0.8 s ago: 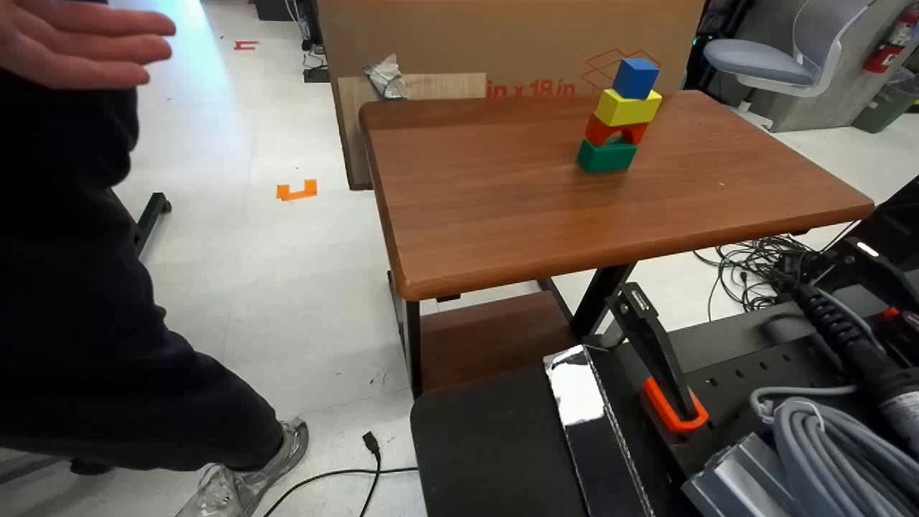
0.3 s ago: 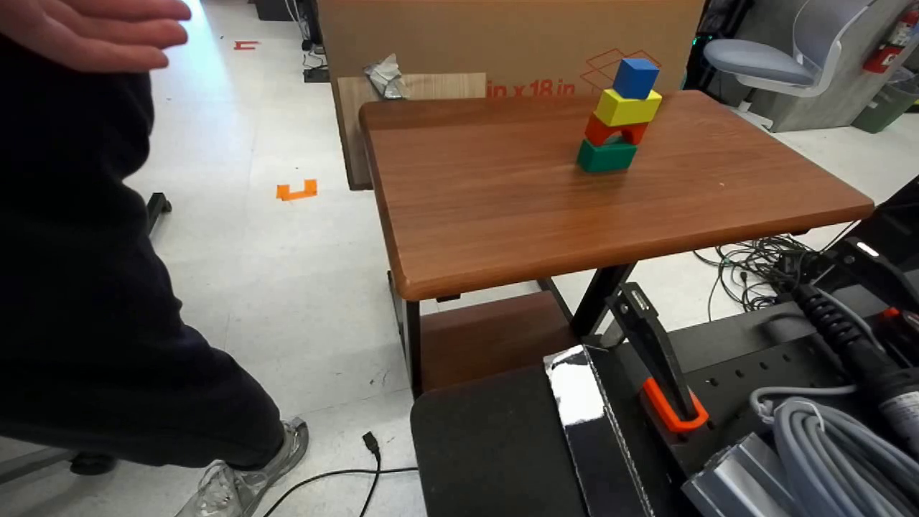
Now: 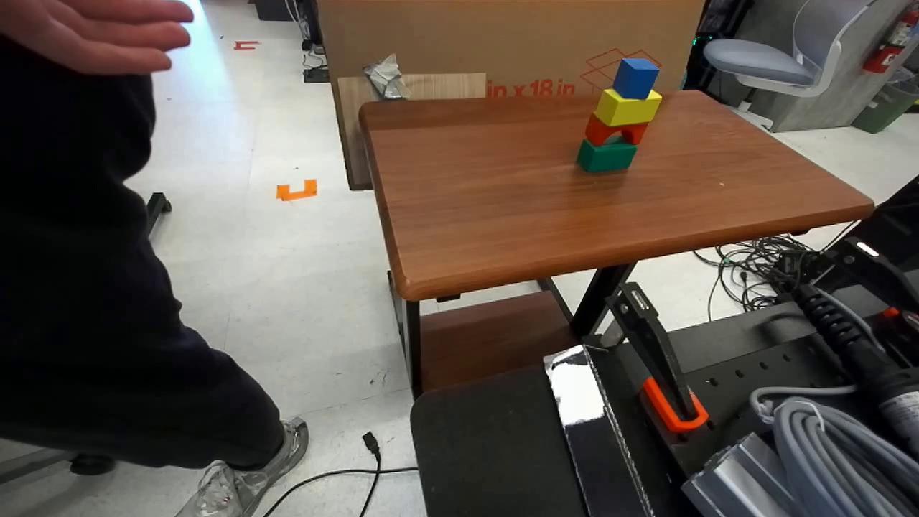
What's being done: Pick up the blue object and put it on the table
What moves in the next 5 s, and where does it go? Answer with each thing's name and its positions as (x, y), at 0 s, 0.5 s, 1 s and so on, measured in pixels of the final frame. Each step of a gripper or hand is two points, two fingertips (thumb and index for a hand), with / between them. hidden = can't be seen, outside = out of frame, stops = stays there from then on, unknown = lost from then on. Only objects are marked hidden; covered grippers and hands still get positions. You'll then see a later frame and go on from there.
blue cube: (636, 79) (636, 79) (636, 79) (636, 79) (636, 79) (636, 79) (636, 79) (635, 79) (629, 70) (606, 53) (569, 87)
black robot gripper: outside outside outside outside outside outside (618, 60)/(702, 65) (615, 74)/(674, 77) (616, 61)/(647, 60) (592, 43)/(624, 41) (554, 78)/(588, 75)
human hand: (43, 0)/(189, 11) (40, 0)/(186, 21) (40, 0)/(186, 23) stops

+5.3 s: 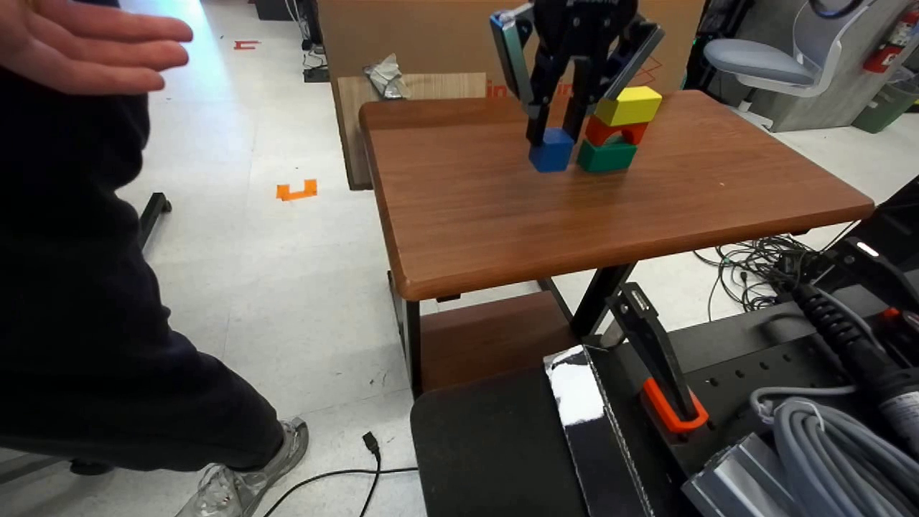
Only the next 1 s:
blue cube: (550, 151) (546, 170) (543, 189)
black robot gripper: (534, 144)/(569, 141) (520, 133)/(577, 132) (505, 122)/(585, 124)

